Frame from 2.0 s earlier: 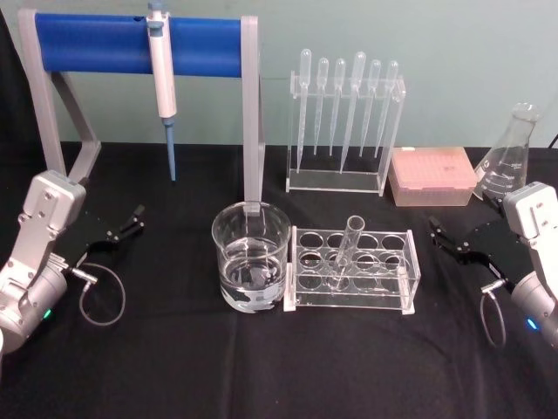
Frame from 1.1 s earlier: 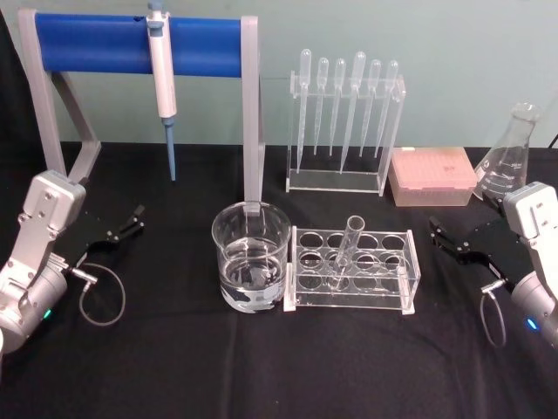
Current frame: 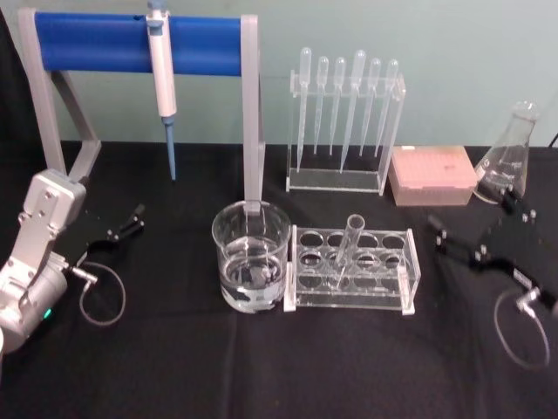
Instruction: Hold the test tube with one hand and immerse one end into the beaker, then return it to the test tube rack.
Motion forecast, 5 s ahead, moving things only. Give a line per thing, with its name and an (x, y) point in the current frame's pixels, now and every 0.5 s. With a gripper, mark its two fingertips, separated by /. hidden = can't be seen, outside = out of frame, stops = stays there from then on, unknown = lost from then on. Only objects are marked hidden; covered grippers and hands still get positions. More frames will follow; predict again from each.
robot's right gripper: (431, 227)/(479, 191) (397, 283)/(436, 236) (357, 285)/(395, 235) (339, 267)/(378, 220) (326, 262)/(365, 214) (323, 261)/(362, 213) (325, 255)/(358, 217) (335, 244)/(350, 227) (339, 241)/(348, 230) stops

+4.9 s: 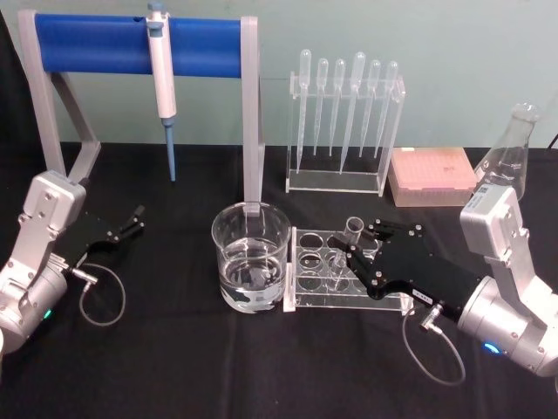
glass test tube: (344, 254) (344, 254) (349, 242) (356, 221) (368, 205) (372, 195) stops
robot's right gripper: (339, 242)/(348, 230) (339, 242)/(348, 230) (344, 230)/(353, 219) (354, 201)/(364, 190) (368, 182)/(378, 171) (372, 170)/(381, 159) stops

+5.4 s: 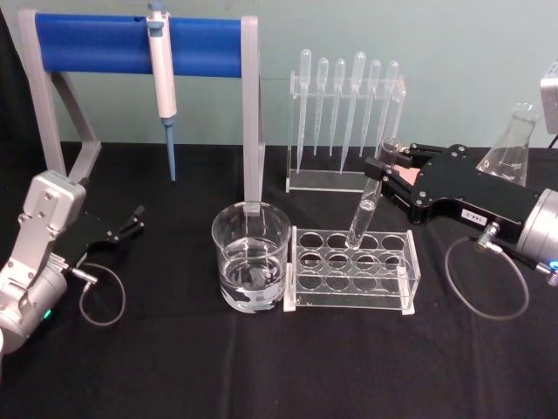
glass test tube: (372, 193) (372, 193) (372, 193) (372, 193) (372, 193) (372, 193) (365, 185) (347, 183) (315, 192) (283, 202) (270, 213)
robot's right gripper: (371, 170)/(381, 159) (371, 169)/(380, 159) (371, 169)/(381, 159) (371, 169)/(381, 159) (371, 169)/(381, 159) (371, 169)/(381, 159) (371, 169)/(380, 159) (340, 137)/(349, 126) (284, 137)/(294, 126) (266, 171)/(275, 159) (262, 200)/(270, 190)

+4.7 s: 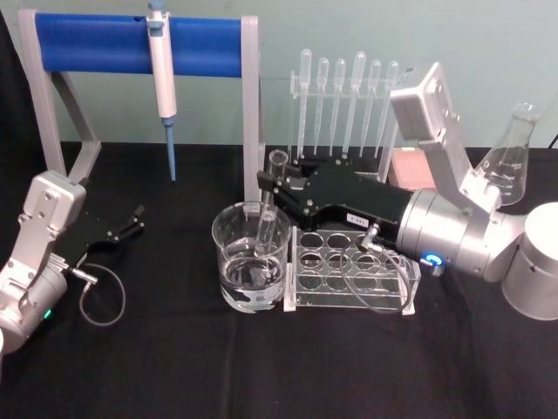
glass test tube: (270, 205) (270, 218) (270, 231) (270, 239) stops
robot's right gripper: (264, 183)/(273, 171) (260, 211)/(269, 200) (262, 218)/(270, 208) (262, 223)/(270, 213) stops

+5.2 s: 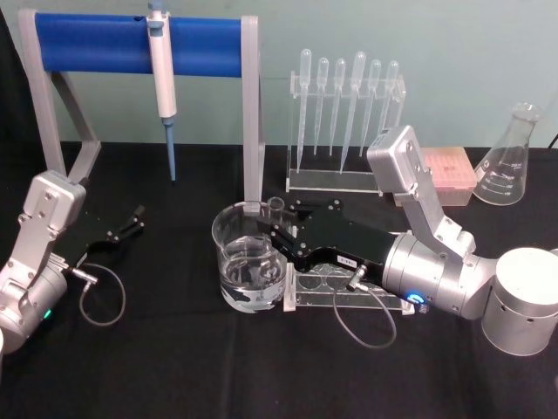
glass test tube: (270, 242) (270, 242) (270, 242) (270, 242) (270, 242) (270, 242) (270, 242) (269, 238) (264, 216) (259, 195) (265, 179)
robot's right gripper: (263, 225)/(272, 215) (263, 225)/(272, 215) (263, 225)/(272, 215) (263, 225)/(272, 215) (263, 225)/(272, 215) (263, 225)/(272, 215) (263, 225)/(272, 215) (263, 225)/(272, 215) (263, 225)/(272, 215) (254, 204)/(263, 193) (252, 140)/(261, 128)

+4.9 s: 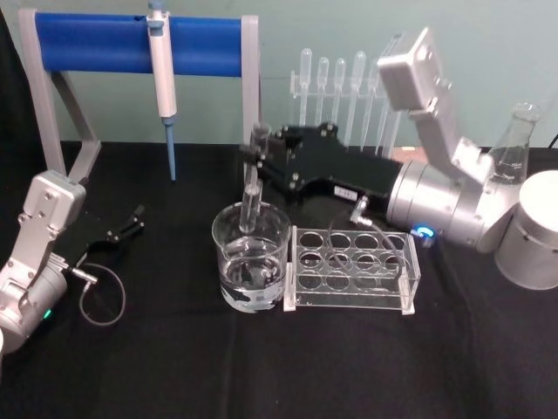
glass test tube: (255, 178) (305, 184) (355, 190) (361, 210) (361, 221) (355, 230) (350, 244) (350, 247) (350, 253) stops
robot's right gripper: (247, 156)/(256, 144) (286, 130)/(296, 117) (356, 169)/(366, 157) (366, 190)/(376, 179) (361, 197)/(371, 186) (352, 212)/(361, 202) (348, 226)/(357, 217) (349, 228)/(358, 219) (339, 233)/(363, 208) (381, 168)/(435, 135) (441, 187)/(501, 173)

